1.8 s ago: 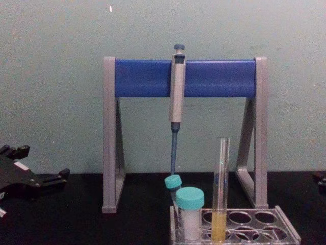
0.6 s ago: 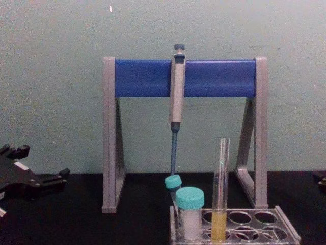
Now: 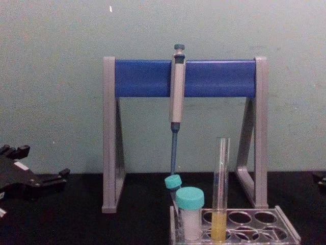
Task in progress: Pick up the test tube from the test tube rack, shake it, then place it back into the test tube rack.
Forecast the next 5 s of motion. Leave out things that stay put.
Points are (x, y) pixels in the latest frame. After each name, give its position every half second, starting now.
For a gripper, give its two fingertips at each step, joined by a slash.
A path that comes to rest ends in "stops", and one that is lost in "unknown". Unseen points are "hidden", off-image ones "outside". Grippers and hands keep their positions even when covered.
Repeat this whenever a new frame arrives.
robot's right gripper: (316, 175)/outside (316, 175)/outside (311, 182)/outside (268, 195)/(303, 179) (226, 190)/(258, 177) (207, 179)/(238, 170) (200, 178)/(231, 171) (199, 180)/(230, 172) (204, 177)/(224, 172) (212, 176)/(220, 174) (213, 176)/(220, 174)

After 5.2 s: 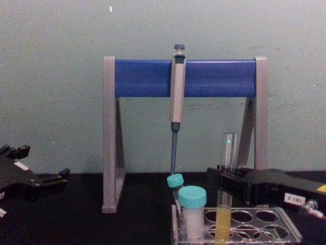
glass test tube with yellow liquid: (225, 192) (222, 188) (224, 170) (232, 141) (244, 130) (256, 132) (264, 132) (258, 131) (251, 130) (250, 129) (267, 133)
robot's right gripper: (211, 174)/(219, 171) (204, 173)/(212, 168) (206, 149)/(215, 144) (216, 114)/(225, 110) (224, 101)/(233, 98) (228, 103)/(236, 99) (255, 111)/(264, 107) (230, 118)/(239, 114) (224, 105)/(232, 102) (235, 103)/(243, 100) (261, 109)/(270, 105)

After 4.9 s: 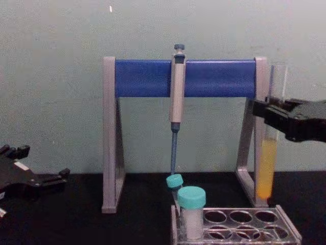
glass test tube with yellow liquid: (271, 131) (251, 141) (241, 143) (247, 135) (263, 134) (260, 140) (239, 148) (239, 137) (246, 133) stops
robot's right gripper: (257, 106)/(266, 102) (245, 123)/(254, 118) (222, 111)/(230, 108) (235, 106)/(243, 103) (247, 106)/(255, 103) (261, 122)/(270, 118) (225, 126)/(233, 122) (223, 109)/(232, 106) (234, 107)/(242, 104) stops

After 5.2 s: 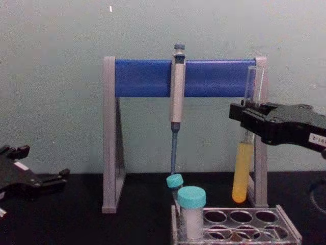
glass test tube with yellow liquid: (248, 134) (244, 135) (234, 151) (228, 157) (226, 165) (224, 177) (222, 186) (221, 192) (221, 194) stops
robot's right gripper: (234, 109)/(242, 106) (230, 108)/(238, 104) (218, 123)/(226, 118) (213, 130)/(220, 125) (210, 139)/(218, 134) (208, 153)/(215, 148) (206, 166)/(213, 161) (205, 174)/(212, 169) (206, 178)/(213, 173) (205, 178)/(213, 172) (197, 182)/(218, 168)

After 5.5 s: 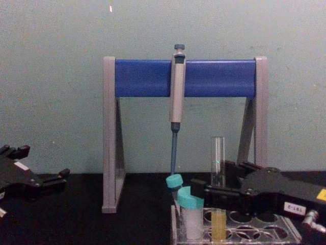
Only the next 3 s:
robot's right gripper: (193, 186)/(223, 165) (198, 172)/(228, 154) (235, 102)/(271, 89) (293, 101)/outside (294, 165)/outside (289, 194)/outside (288, 196)/outside

